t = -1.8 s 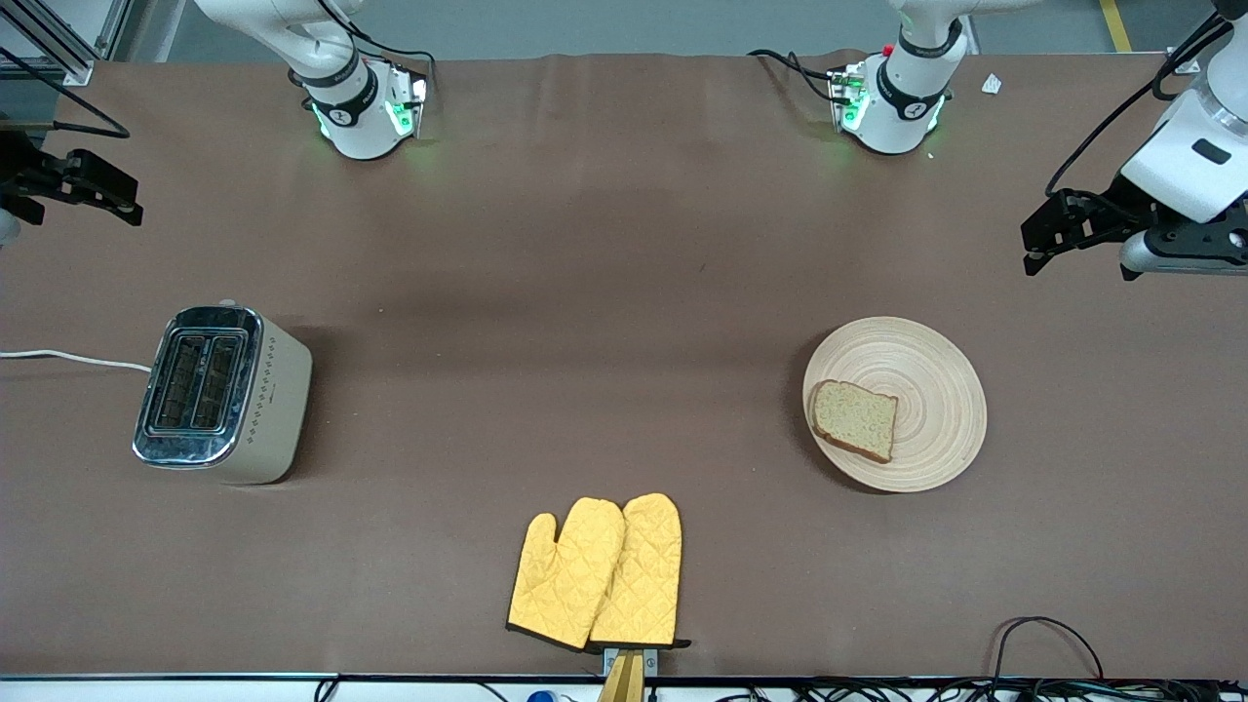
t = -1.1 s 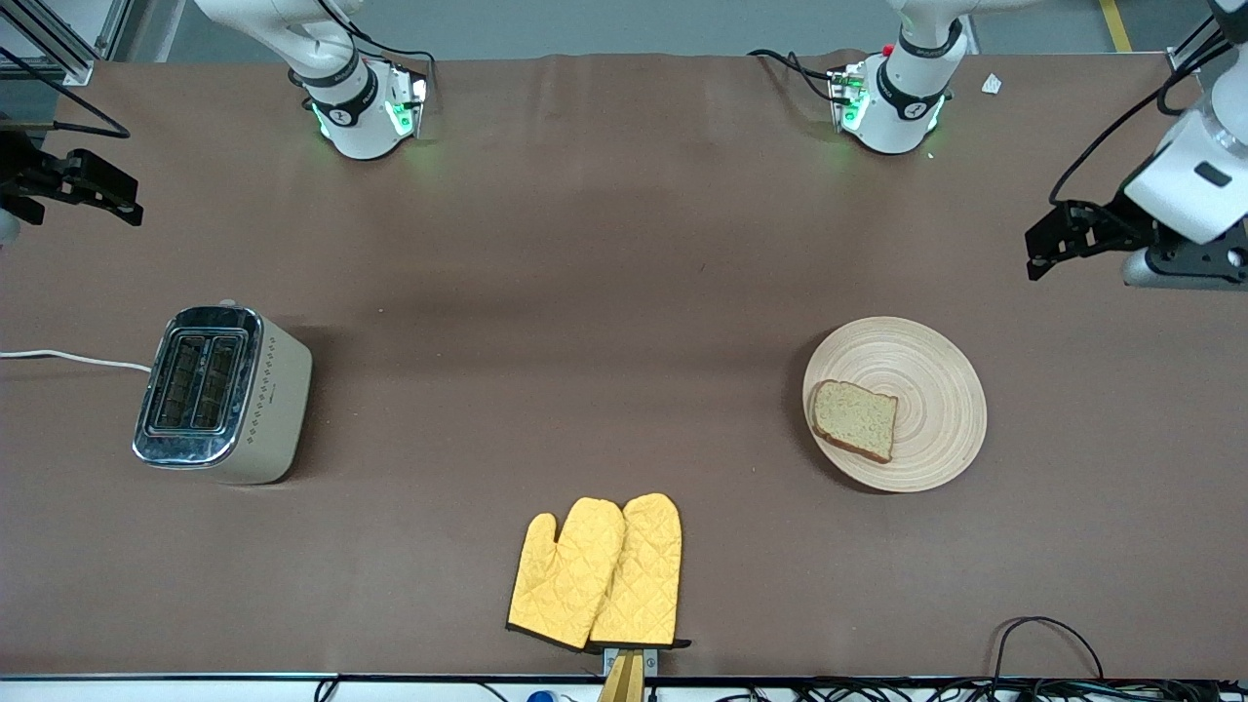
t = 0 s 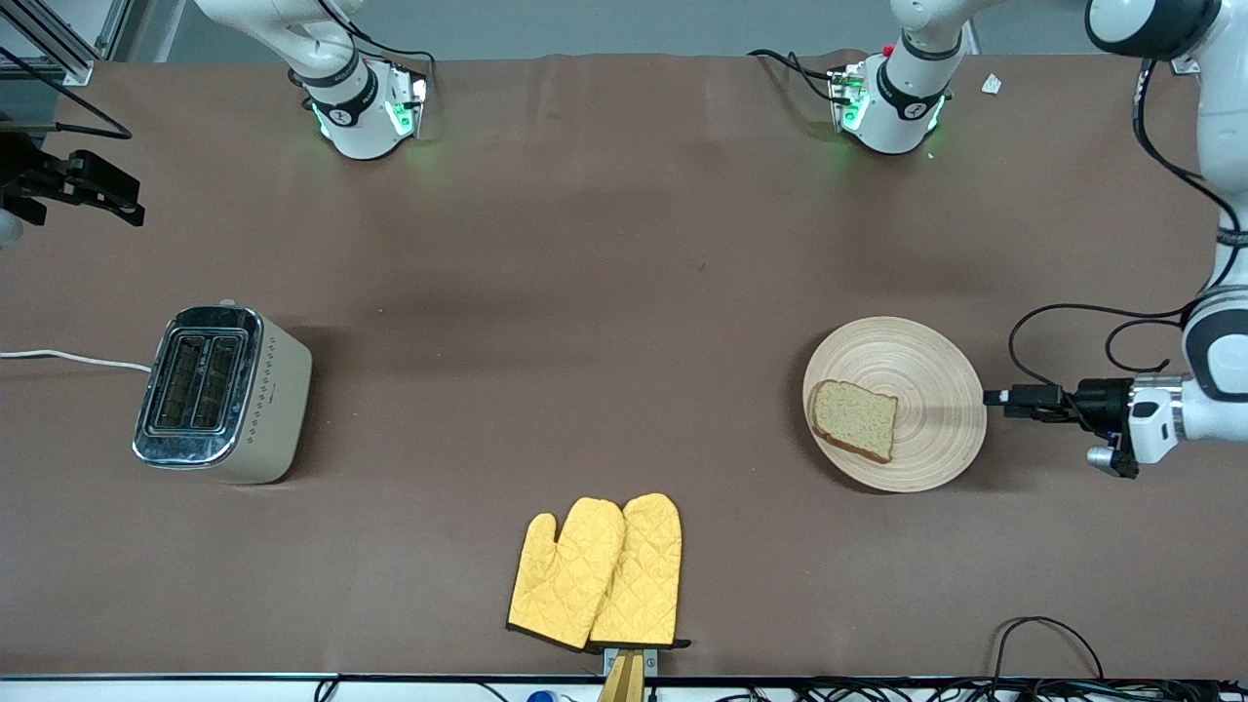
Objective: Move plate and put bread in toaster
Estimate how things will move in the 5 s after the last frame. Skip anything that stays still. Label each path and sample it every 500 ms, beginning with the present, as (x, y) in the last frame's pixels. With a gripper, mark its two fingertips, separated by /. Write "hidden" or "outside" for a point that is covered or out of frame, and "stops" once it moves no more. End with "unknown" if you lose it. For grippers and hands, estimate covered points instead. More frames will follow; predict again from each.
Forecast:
round wooden plate: (895, 404) (893, 404) (890, 404) (848, 406) (649, 416) (497, 381) stops
slice of bread: (854, 419) (852, 419) (849, 419) (803, 420) (605, 432) (458, 400) stops
robot's left gripper: (985, 399)/(1004, 410) (968, 408)/(984, 421) (960, 417)/(966, 422) (929, 428)/(930, 430) (724, 437)/(726, 440) (562, 388)/(565, 390) (562, 394)/(566, 395) (555, 395)/(578, 404) (632, 432)/(661, 446) (745, 438)/(771, 456) (821, 450)/(860, 480)
robot's right gripper: (48, 217)/(138, 218) (48, 217)/(138, 218) (74, 222)/(159, 221) (208, 291)/(263, 292) (267, 330)/(312, 339) (322, 374)/(365, 387) (357, 385)/(401, 398) (376, 386)/(413, 398) (395, 391)/(413, 397) (414, 393)/(433, 397) (405, 396)/(424, 398)

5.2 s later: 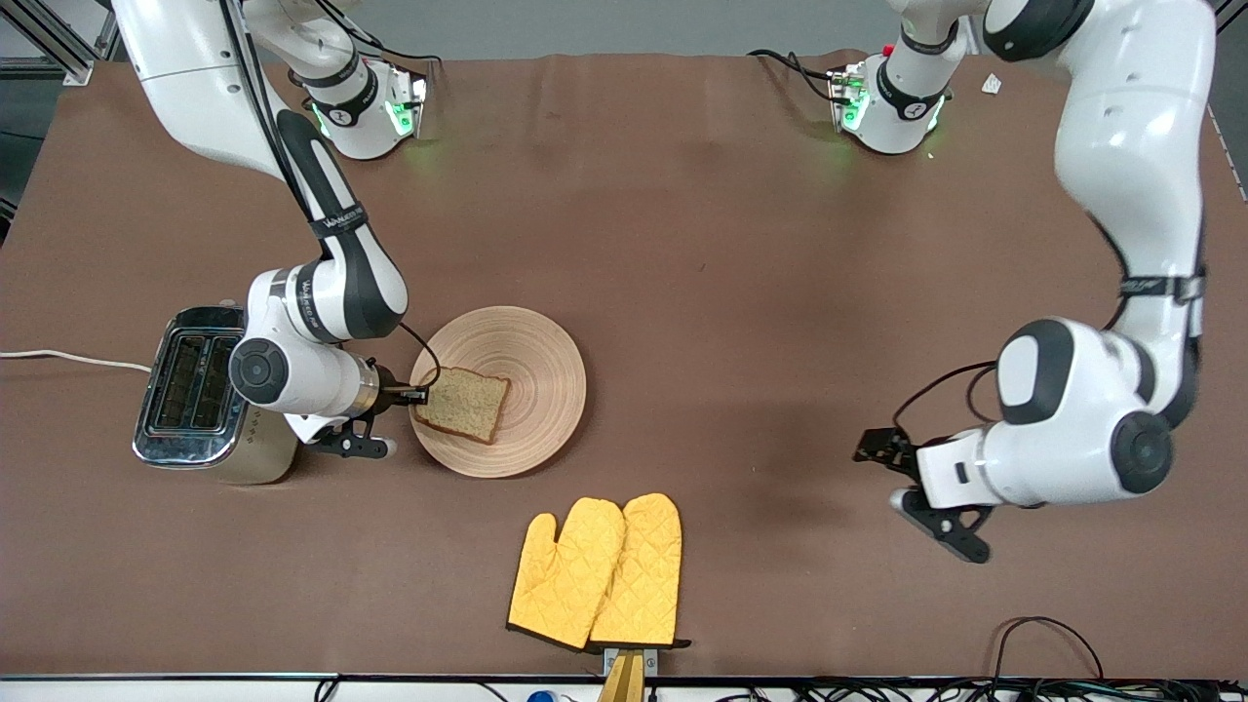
slice of bread: (462, 404) (462, 404) (462, 404) (462, 404) hidden hidden hidden hidden hidden (211, 386) (212, 388)
robot's left gripper: (858, 456)/(906, 492) (1030, 430)/(1117, 471) (1052, 302)/(1155, 318) (1068, 289)/(1155, 292) (1058, 264)/(1147, 267) (1054, 262)/(1143, 265) stops
robot's right gripper: (405, 397)/(424, 399) (409, 400)/(426, 402) (418, 401)/(423, 402) (418, 398)/(421, 398) (303, 384)/(306, 384) (149, 344)/(154, 345) (128, 345)/(132, 346) (165, 362)/(168, 362) (185, 394)/(209, 395) (176, 394)/(248, 406) (91, 358)/(162, 376)

